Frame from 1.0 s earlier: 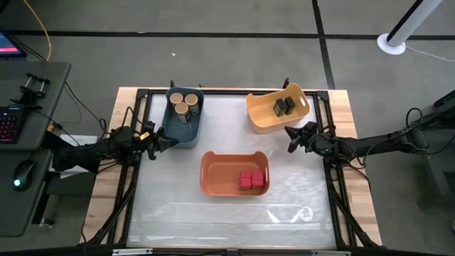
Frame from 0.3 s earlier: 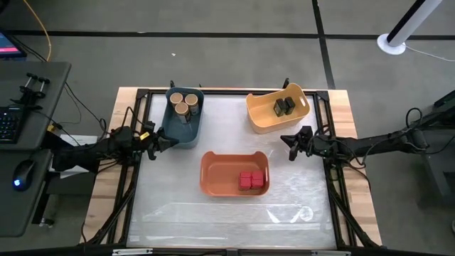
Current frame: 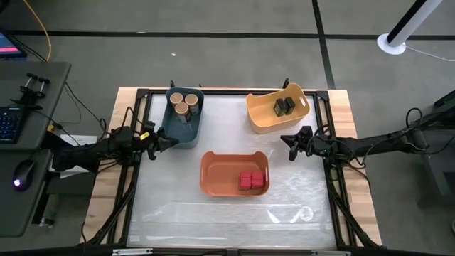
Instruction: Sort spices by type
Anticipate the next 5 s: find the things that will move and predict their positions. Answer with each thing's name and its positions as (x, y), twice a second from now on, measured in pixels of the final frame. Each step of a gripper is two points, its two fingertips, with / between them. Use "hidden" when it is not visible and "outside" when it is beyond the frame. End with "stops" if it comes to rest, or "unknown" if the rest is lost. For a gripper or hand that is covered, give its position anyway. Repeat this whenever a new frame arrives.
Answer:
robot's right gripper: (280, 137)/(280, 137) (280, 137)/(280, 137) (280, 137)/(280, 137) (280, 137)/(280, 137) (280, 137)/(280, 137) (284, 143)/(284, 143) stops

